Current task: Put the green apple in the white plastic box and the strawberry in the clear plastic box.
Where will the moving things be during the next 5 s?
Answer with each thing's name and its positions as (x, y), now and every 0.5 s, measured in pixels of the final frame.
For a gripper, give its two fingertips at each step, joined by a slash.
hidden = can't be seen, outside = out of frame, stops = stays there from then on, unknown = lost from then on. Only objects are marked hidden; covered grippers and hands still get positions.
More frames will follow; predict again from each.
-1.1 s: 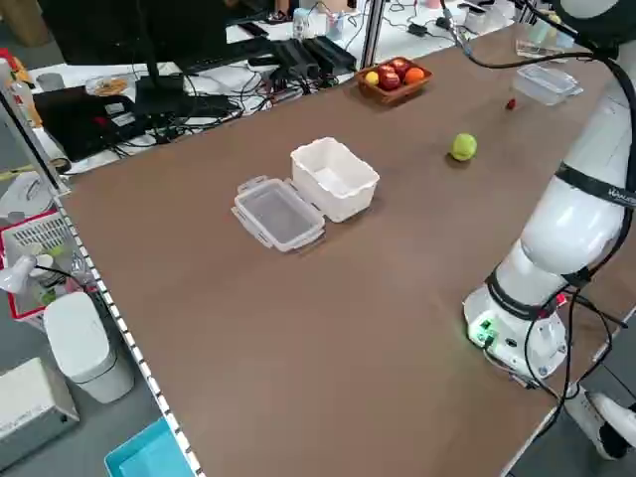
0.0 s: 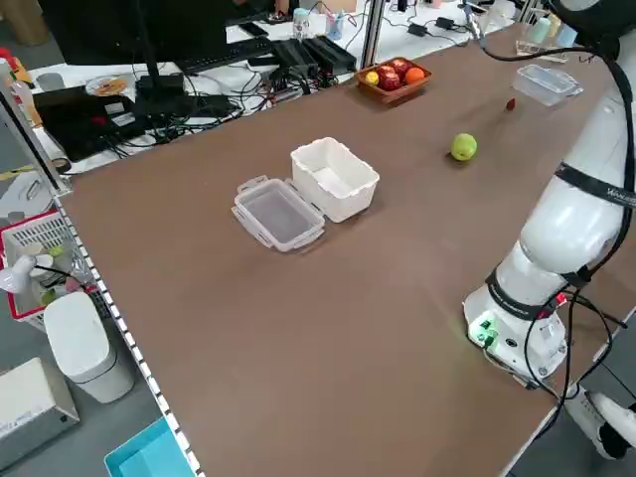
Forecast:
green apple: (463, 147) (463, 147) (463, 147) (463, 147) (463, 147) (463, 148) (462, 148) (462, 149) (456, 147) (418, 146) (372, 145)
left gripper: outside outside (453, 114)/(468, 100) (454, 126)/(468, 113) (456, 146)/(469, 133) (456, 152)/(469, 138) (457, 154)/(468, 140) (457, 156)/(468, 142) (452, 153)/(462, 140) (413, 152)/(425, 139) (366, 152)/(380, 138)
right gripper: outside outside (503, 88)/(517, 87) (504, 94)/(518, 92) (507, 104)/(520, 100) (508, 107)/(520, 101) (508, 107)/(520, 101) (508, 107)/(519, 101) (508, 108)/(517, 102) outside outside

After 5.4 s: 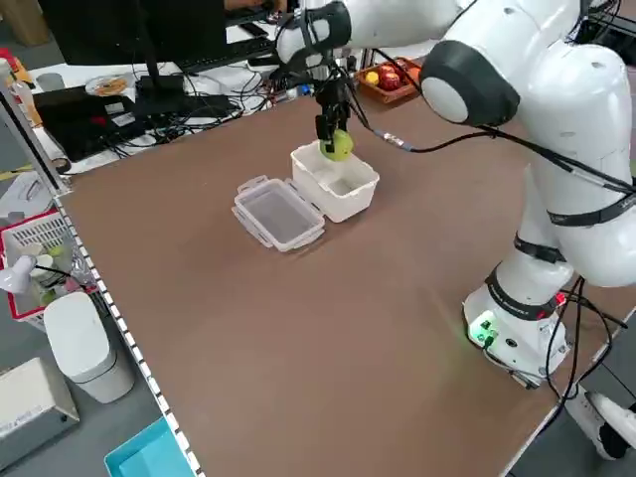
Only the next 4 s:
green apple: (336, 145) (334, 169) (334, 179) stops
left gripper: (329, 152)/(344, 137) (329, 158)/(345, 143) (329, 129)/(347, 116) (328, 77)/(350, 67) outside outside outside outside outside

